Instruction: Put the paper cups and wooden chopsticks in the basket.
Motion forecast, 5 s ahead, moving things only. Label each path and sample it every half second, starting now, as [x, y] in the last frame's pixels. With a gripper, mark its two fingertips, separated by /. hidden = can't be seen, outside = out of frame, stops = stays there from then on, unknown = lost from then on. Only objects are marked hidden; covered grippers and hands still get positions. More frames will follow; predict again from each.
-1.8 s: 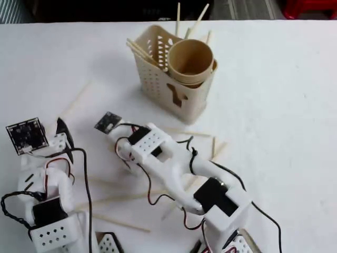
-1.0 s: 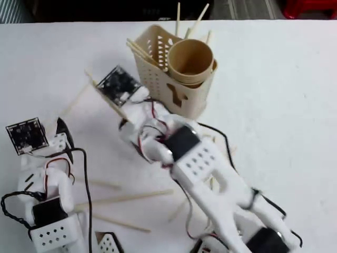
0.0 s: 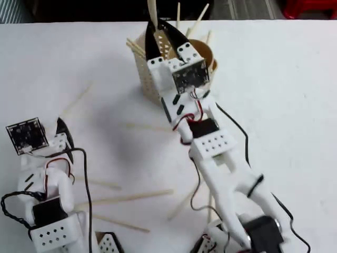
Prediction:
wooden chopstick: [158, 38] [161, 49] [174, 57] stops
wooden chopstick: [124, 199] [124, 199] [124, 199] [124, 199] [124, 198] [123, 197] [123, 196] [122, 189] [122, 183] hidden hidden
wooden chopstick: [74, 179] [74, 179] [74, 179] [74, 179] [74, 179] [74, 179] [74, 179] [78, 186] [82, 194] hidden hidden
left gripper: [52, 120]/[59, 118] [52, 120]/[59, 118] [52, 120]/[60, 118] [68, 135]/[81, 144] [83, 148]/[101, 167] [96, 161]/[109, 180] [110, 173]/[118, 192] [117, 179]/[121, 192] [118, 176]/[121, 182] [117, 153]/[119, 159] [115, 106]/[119, 111]
right gripper: [150, 22]/[159, 20] [151, 31]/[160, 26] [162, 57]/[167, 54] [200, 86]/[205, 84] [230, 110]/[235, 109] stops

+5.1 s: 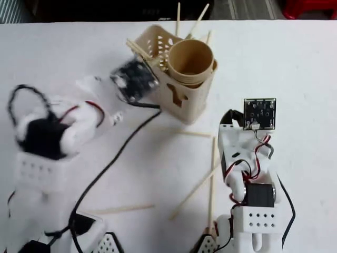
wooden chopstick: hidden [96, 34] hidden hidden [165, 73] stops
wooden chopstick: hidden hidden [154, 60] [157, 64] [161, 69] stops
left gripper: [114, 93]/[119, 98] [101, 8]/[111, 11] [136, 4]/[145, 6] [153, 12]/[166, 13] [145, 25]/[163, 27] [130, 63]/[145, 73] [90, 93]/[104, 106] [64, 101]/[79, 114] [65, 101]/[79, 114] [71, 99]/[82, 109] [75, 95]/[80, 99]

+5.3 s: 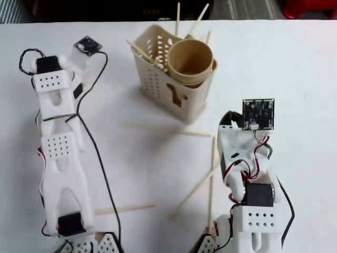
left gripper: [71, 89]/[76, 93] [92, 61]/[98, 64] [114, 33]/[120, 36] [137, 16]/[143, 18] [148, 18]/[155, 20] [145, 21]/[155, 23] [136, 22]/[151, 24] [126, 22]/[147, 24] [102, 37]/[124, 39] [69, 62]/[90, 63] [48, 91]/[70, 88]
right gripper: [229, 112]/[233, 111] [229, 112]/[233, 111] [229, 112]/[233, 111] [229, 112]/[233, 111] [229, 112]/[233, 111] [230, 111]/[235, 111] [232, 111]/[237, 110] [234, 110]/[240, 109] [234, 119]/[244, 119] [227, 136]/[243, 135] [207, 155]/[226, 152]

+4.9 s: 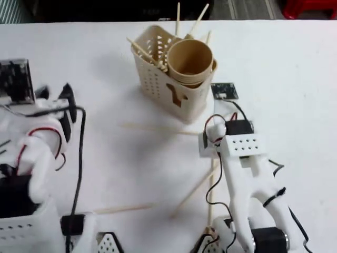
wooden chopstick: [202, 183] [202, 183] [198, 180] [196, 178] [194, 177] [196, 182] [212, 174] [228, 146] [234, 111] [214, 59] [183, 28]
wooden chopstick: [212, 185] [212, 185] [208, 185] [207, 184] [207, 184] [207, 184] [215, 171] [230, 142] [236, 106] [216, 55] [184, 26]
left gripper: [46, 86]/[68, 83] [57, 109]/[77, 107] [68, 118]/[82, 117] [74, 123]/[84, 122] [74, 123]/[83, 121] [74, 123]/[83, 122] [75, 123]/[83, 122] [75, 124]/[84, 123] stops
right gripper: [207, 153]/[226, 150] [204, 162]/[223, 159] [204, 163]/[223, 160] [203, 160]/[222, 156] [199, 167]/[218, 163] [200, 169]/[214, 167] [212, 156]/[220, 156] [230, 125]/[237, 126] [237, 88]/[245, 89] [217, 35]/[227, 36] [184, 1]/[193, 0]

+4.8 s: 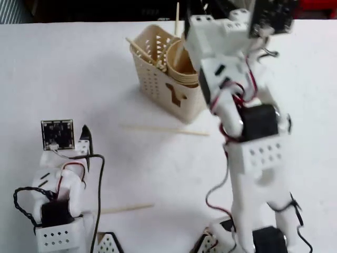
wooden chopstick: [192, 24] [169, 36] [166, 50] [166, 53] [166, 53] [166, 53] [166, 53] [166, 53] [166, 53] hidden [164, 52]
wooden chopstick: [193, 20] [170, 34] [167, 53] [167, 57] [167, 57] [167, 57] [167, 57] [167, 57] [167, 57] hidden hidden
wooden chopstick: [165, 130] [165, 130] [165, 130] [165, 130] [165, 130] [165, 130] hidden [136, 120] [122, 55] [145, 35] [156, 31]
left gripper: [77, 125]/[85, 124] [77, 125]/[85, 124] [77, 125]/[85, 124] [68, 125]/[76, 124] stops
right gripper: [194, 1]/[203, 0] [168, 2]/[178, 1] [160, 31]/[174, 27] [138, 111]/[151, 100] [134, 132]/[146, 120] [136, 135]/[146, 123] [138, 133]/[143, 127] [124, 114]/[129, 110] [105, 33]/[113, 30] [131, 3]/[140, 1] [143, 1]/[153, 0]

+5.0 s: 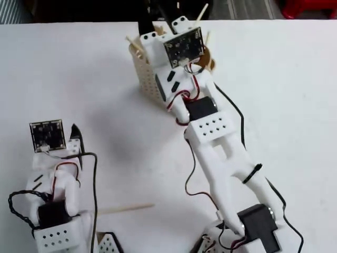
wooden chopstick: [102, 212] [102, 212] [102, 212] [102, 212] [102, 212] [102, 212] [102, 212] [102, 212] hidden hidden [102, 40]
wooden chopstick: [156, 31] [158, 31] [159, 39] [168, 47] [170, 52] stops
left gripper: [65, 125]/[74, 123] [65, 125]/[74, 123] [65, 125]/[74, 123] [65, 125]/[74, 123] [70, 123]/[79, 122] [105, 136]/[121, 149] [135, 183]/[140, 201] [130, 203]/[132, 209] [129, 180]/[131, 186] [124, 121]/[128, 125] [116, 38]/[124, 40]
right gripper: [143, 1]/[153, 0] [146, 1]/[156, 0] [147, 5]/[159, 3] [155, 19]/[165, 19] [195, 83]/[202, 80] [230, 101]/[236, 102] [245, 103]/[251, 105] stops

